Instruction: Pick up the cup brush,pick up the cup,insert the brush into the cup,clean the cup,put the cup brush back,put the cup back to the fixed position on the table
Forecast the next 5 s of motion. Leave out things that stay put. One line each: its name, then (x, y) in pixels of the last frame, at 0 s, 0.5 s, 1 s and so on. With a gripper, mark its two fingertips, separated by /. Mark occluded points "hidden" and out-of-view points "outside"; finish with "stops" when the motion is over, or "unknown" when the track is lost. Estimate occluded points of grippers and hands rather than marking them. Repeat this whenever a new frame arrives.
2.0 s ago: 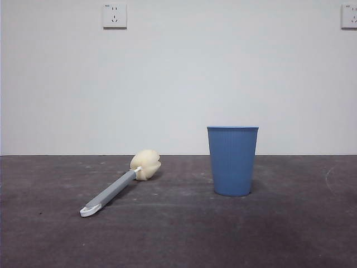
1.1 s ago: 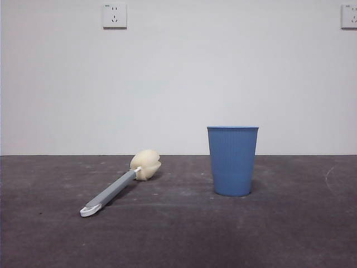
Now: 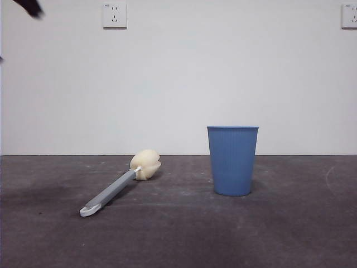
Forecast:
cup brush with sponge head and grey handle: (122, 182) (122, 182) (122, 182) (122, 182) (123, 182) (116, 149) (96, 71) (76, 38) (73, 34) stops
left gripper: (1, 60)/(39, 16) (64, 147)/(116, 141) (69, 187)/(124, 190) (72, 199)/(121, 205) (86, 201)/(107, 207) (76, 169)/(89, 173) (50, 88)/(63, 89) (12, 55)/(26, 53) (4, 51)/(18, 49) stops
right gripper: outside outside outside outside outside outside (284, 21)/(326, 69) (250, 105)/(295, 129) (223, 153)/(267, 163) (214, 177)/(256, 184) (213, 172)/(241, 176)

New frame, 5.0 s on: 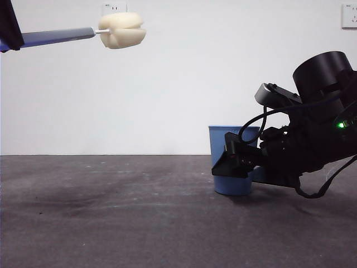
cup brush with sponge head and grey handle: (73, 35) (73, 35) (68, 65) (83, 101) (112, 112) (143, 133) (116, 145) (122, 134) (137, 136) (105, 121) (103, 103)
blue ribbed cup: (234, 160) (237, 155) (269, 114) (298, 112) (283, 116) (259, 138) (251, 144) (250, 143) (246, 139) (252, 105) (263, 33)
left gripper: (4, 51)/(18, 49) (4, 51)/(18, 49) outside outside (2, 118)/(11, 120) (62, 137)/(76, 143) (16, 154)/(29, 159) outside (45, 140)/(57, 144) (15, 125)/(23, 128) (50, 116)/(62, 118)
right gripper: (213, 172)/(241, 176) (217, 172)/(240, 175) (260, 142)/(280, 138) (314, 143)/(313, 125) (311, 144)/(302, 116) (295, 161)/(276, 127) (285, 163)/(266, 131) (283, 163)/(264, 130) (278, 162)/(264, 129) (276, 161)/(268, 127) outside

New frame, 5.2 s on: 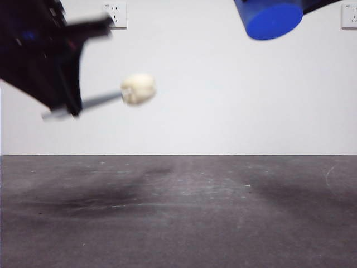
cup brush with sponge head and grey handle: (103, 97) (116, 157) (112, 171) (115, 180) stops
blue ribbed cup: (267, 7) (292, 0) (294, 0) (277, 0) (240, 52) (236, 108) (237, 160) stops
left gripper: (63, 113)/(76, 115) (84, 172)/(98, 179) (82, 189)/(97, 195) (84, 202)/(121, 203) (58, 131)/(110, 124) (30, 80)/(79, 62) (4, 37)/(50, 9) (3, 37)/(49, 10) (1, 40)/(43, 15) (0, 55)/(19, 28) (0, 55)/(12, 28)
right gripper: outside outside outside outside (219, 90)/(248, 89) (218, 132)/(246, 131) (218, 180)/(245, 179) (218, 189)/(264, 187) (253, 137)/(310, 149) (319, 17)/(356, 33) outside

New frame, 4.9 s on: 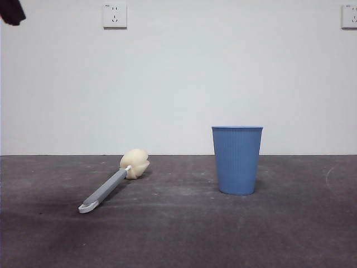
left gripper: (0, 51)/(16, 24) (0, 63)/(3, 37) (0, 52)/(3, 26) (0, 33)/(9, 7) outside outside outside outside outside outside outside

